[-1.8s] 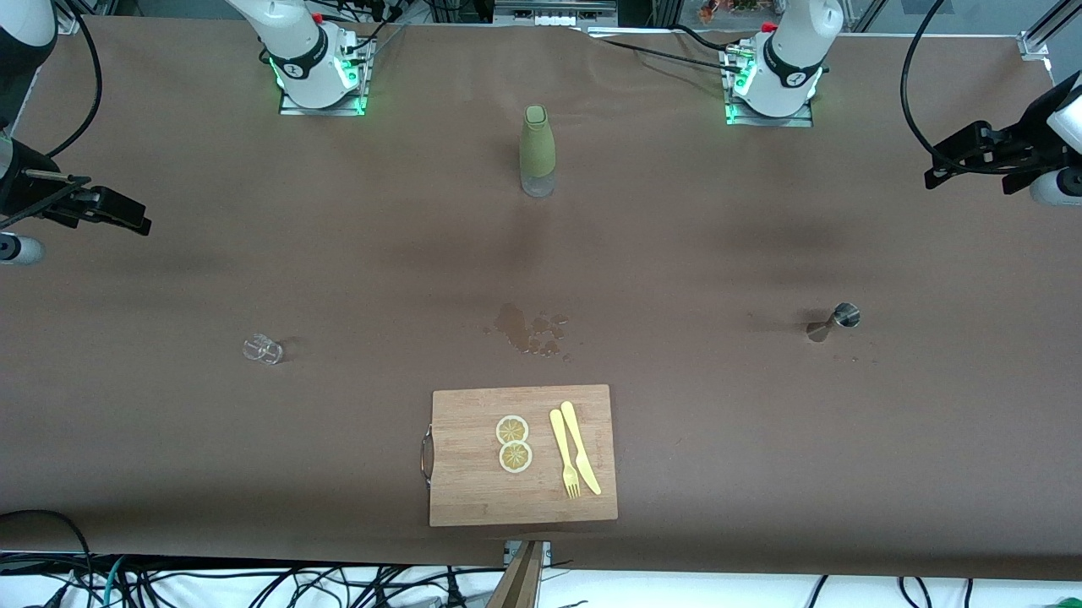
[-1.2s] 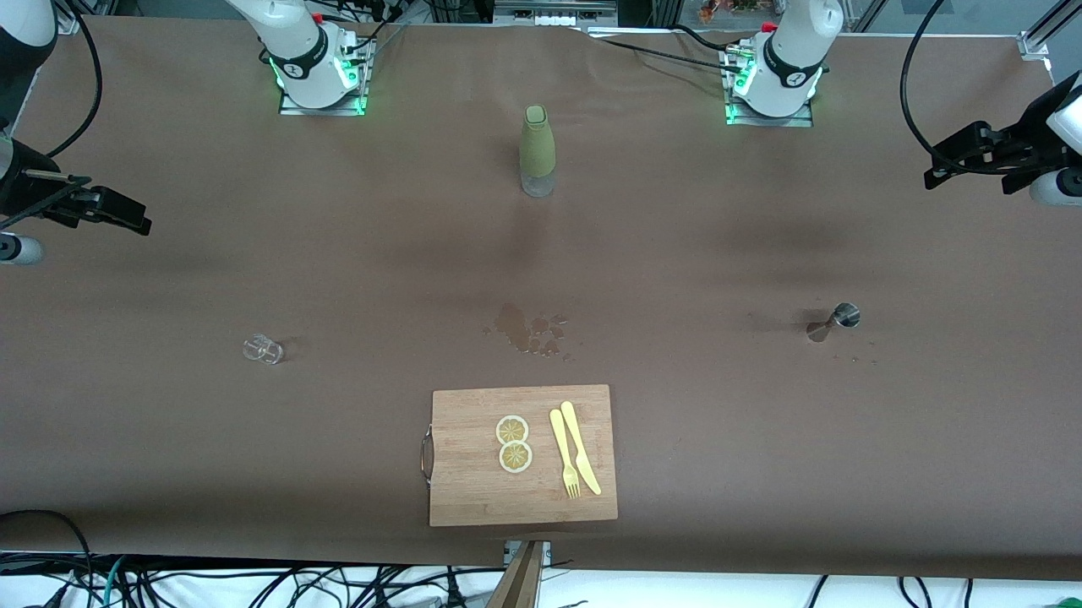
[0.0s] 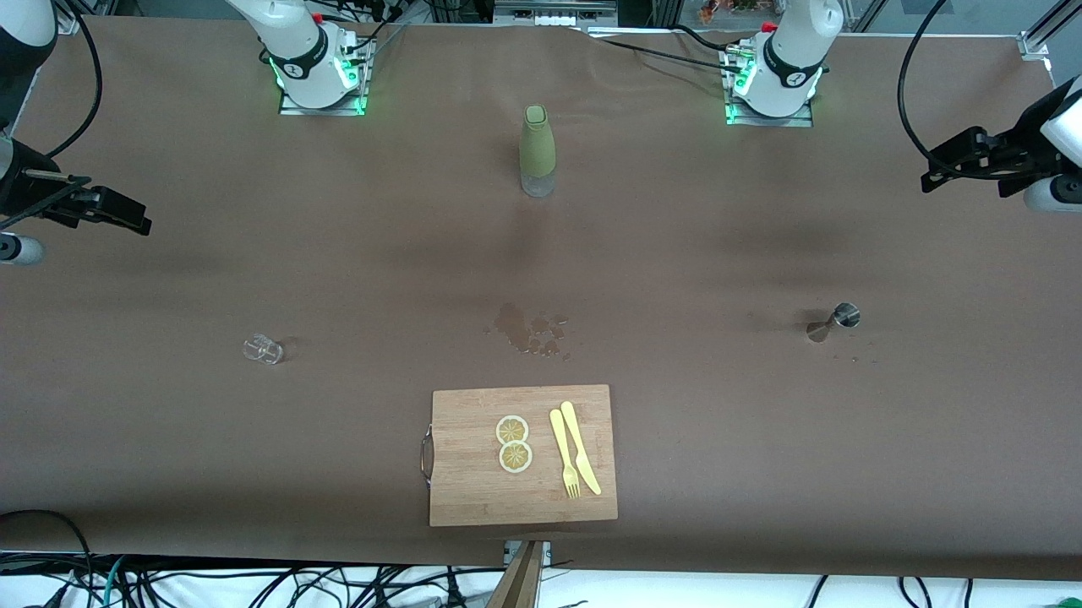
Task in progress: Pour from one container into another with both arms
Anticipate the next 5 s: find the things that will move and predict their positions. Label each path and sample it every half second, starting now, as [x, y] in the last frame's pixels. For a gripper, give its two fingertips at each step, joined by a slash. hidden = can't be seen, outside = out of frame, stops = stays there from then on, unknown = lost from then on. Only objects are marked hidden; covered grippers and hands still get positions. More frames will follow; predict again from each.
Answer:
robot's left gripper: [926, 184]/[997, 188] [916, 188]/[987, 193] [900, 185]/[970, 193] [900, 184]/[965, 206] [923, 185]/[981, 218] [922, 199]/[966, 238] [923, 199]/[956, 243] [930, 210]/[949, 259] [915, 223]/[928, 273] [919, 225]/[926, 273] [900, 237]/[905, 287]
robot's right gripper: [78, 222]/[144, 229] [78, 222]/[144, 229] [79, 222]/[145, 229] [79, 222]/[145, 229] [79, 222]/[145, 229] [85, 225]/[150, 230] [110, 247]/[172, 245] [128, 254]/[187, 250] [149, 283]/[203, 274] [150, 307]/[196, 288] [168, 331]/[202, 300]

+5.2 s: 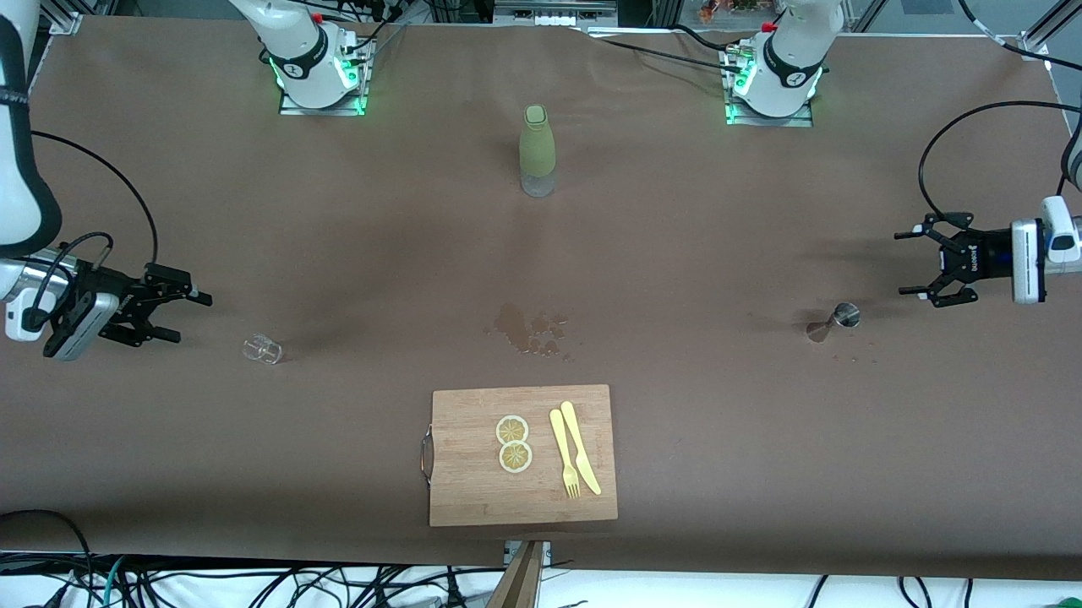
robot's left gripper: [894, 240]/[899, 290] [875, 251]/[879, 299] [874, 264]/[881, 312] [864, 269]/[872, 316] [849, 279]/[859, 325] [836, 289]/[846, 334] [821, 303]/[834, 346] [806, 306]/[819, 348] [800, 314]/[809, 345] [801, 328]/[802, 332] [801, 330]/[802, 334]
robot's right gripper: [179, 337]/[209, 303] [197, 361]/[222, 321] [209, 371]/[232, 329] [229, 377]/[247, 333] [245, 378]/[260, 334] [252, 379]/[265, 335] [263, 378]/[275, 337] [268, 375]/[277, 341] [270, 374]/[278, 344] stops

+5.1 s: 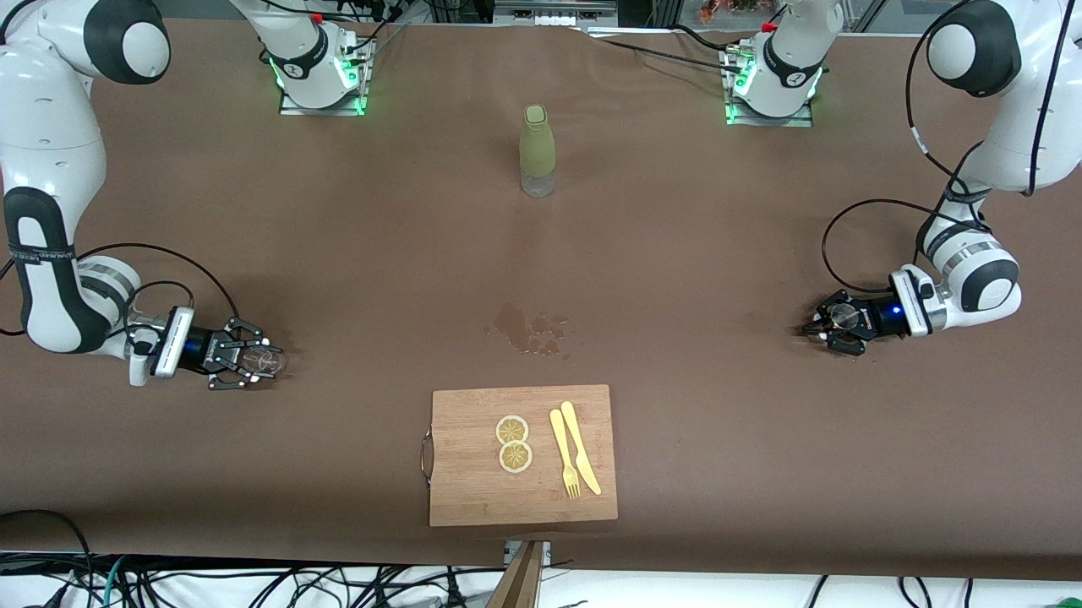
small clear glass: [262, 361] [266, 370] [282, 370] [298, 371] [314, 372] [367, 365] [421, 359] [467, 347] [502, 330] [521, 320] [536, 311]
metal jigger: [830, 323] [827, 323] [800, 326] [772, 329] [745, 333] [697, 332] [650, 331] [616, 330] [593, 332] [577, 327] [563, 321]
robot's left gripper: [801, 330]/[802, 334] [799, 330]/[800, 334] [784, 327]/[785, 331] [756, 332]/[756, 336] [711, 335]/[712, 340] [660, 334]/[661, 338] [620, 335]/[620, 339] [587, 334]/[588, 338] [574, 337]/[575, 341] [559, 333]/[561, 337] [543, 323]/[544, 327]
robot's right gripper: [275, 375]/[281, 352] [274, 388]/[282, 364] [281, 391]/[288, 366] [286, 387]/[292, 361] [329, 389]/[334, 363] [376, 385]/[381, 358] [427, 379]/[433, 352] [468, 363]/[474, 336] [500, 347]/[506, 320] [512, 338]/[518, 312] [518, 334]/[523, 308]

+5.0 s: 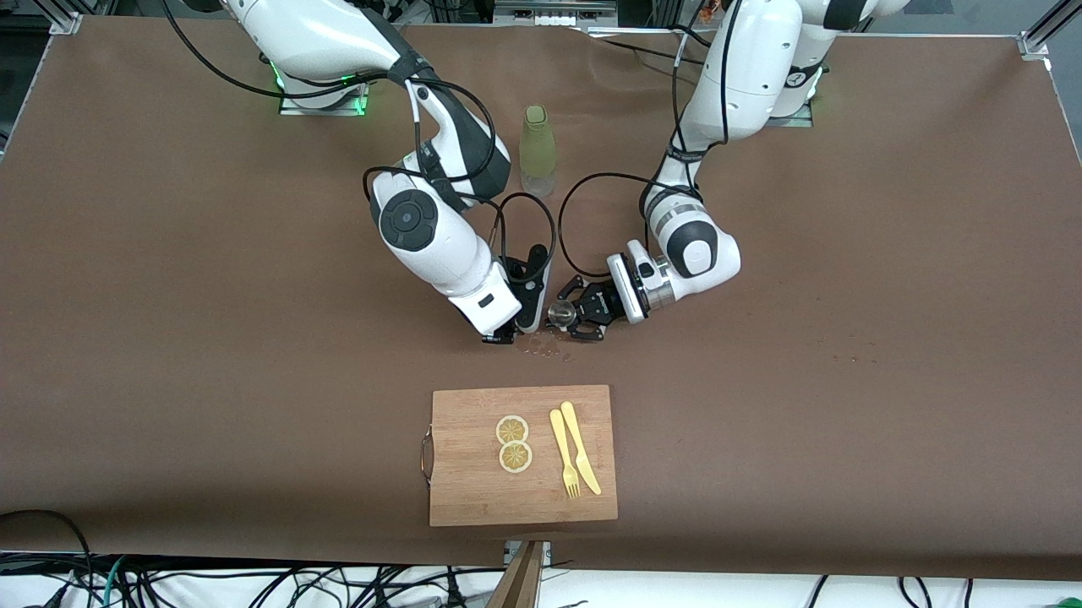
robot's left gripper: [543, 323]/[544, 327] [533, 319]/[534, 323] [527, 317]/[529, 321] [523, 314]/[525, 319] stops

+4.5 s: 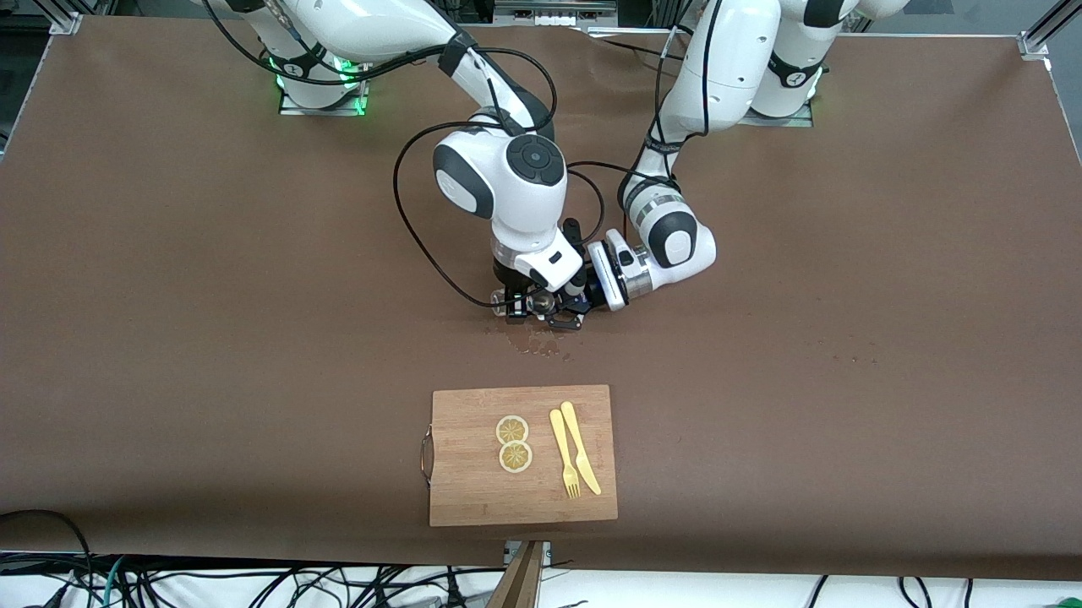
small clear glass: [541, 302] [542, 302] [542, 301] [543, 301] [542, 302] [541, 302] hidden [504, 316] [401, 331] [326, 328] [268, 318]
metal jigger: [546, 312] [546, 312] [546, 312] [546, 312] [546, 312] [546, 312] [554, 316] [574, 330] [635, 343] [700, 342] [754, 332]
robot's left gripper: [519, 312]/[521, 316] [520, 312]/[521, 316] [520, 312]/[521, 316] [520, 312]/[521, 316] [520, 312]/[521, 316] [520, 312]/[522, 317] [524, 317]/[526, 321] [550, 337]/[552, 341] [612, 354]/[614, 358] [678, 353]/[679, 357] [726, 336]/[727, 340]
robot's right gripper: [511, 321]/[510, 298] [512, 321]/[510, 298] [513, 320]/[511, 297] [515, 319]/[512, 296] [515, 319]/[513, 296] [514, 320]/[514, 297] [511, 322]/[515, 298] [485, 334]/[492, 307] [401, 352]/[411, 323] [335, 353]/[343, 324] [283, 337]/[289, 310]

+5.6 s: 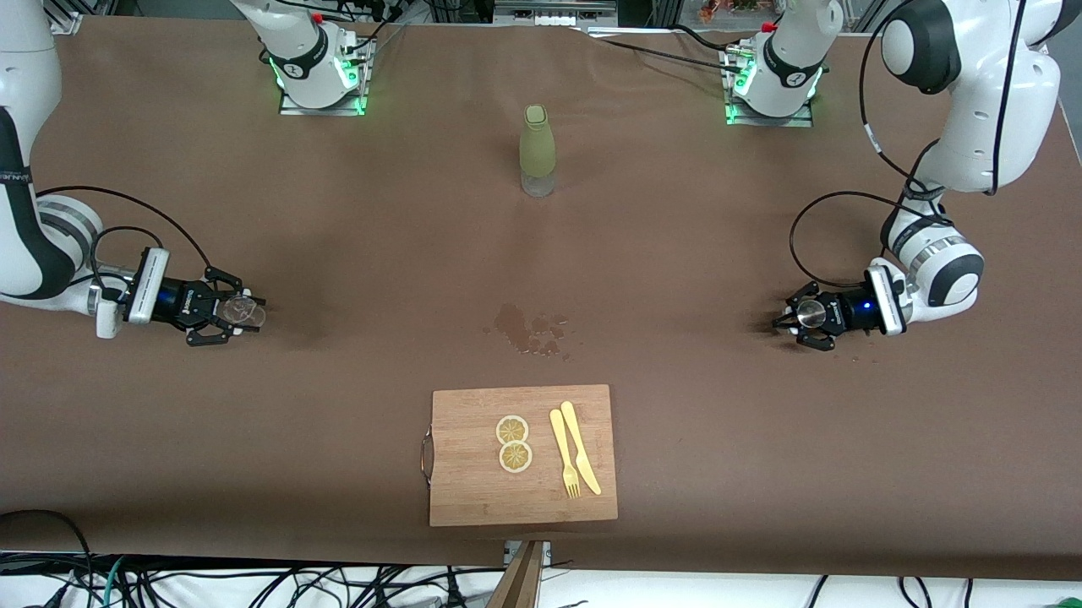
metal jigger: [800, 319] [809, 314] [818, 309] stops
robot's left gripper: [772, 323]/[773, 327] [786, 316]/[788, 320] [792, 312]/[794, 316] [792, 311]/[793, 315] [789, 303]/[794, 319] [792, 287]/[802, 330] [809, 283]/[818, 326] [858, 281]/[864, 325] [918, 272]/[921, 321] [945, 256]/[949, 309] [933, 251]/[948, 301]
robot's right gripper: [259, 328]/[265, 304] [259, 324]/[265, 301] [265, 328]/[270, 306] [263, 337]/[269, 315] [251, 347]/[262, 308] [214, 348]/[228, 307] [150, 335]/[167, 289] [114, 317]/[144, 273] [127, 298]/[173, 269] [165, 291]/[222, 285] [151, 252]/[213, 252]

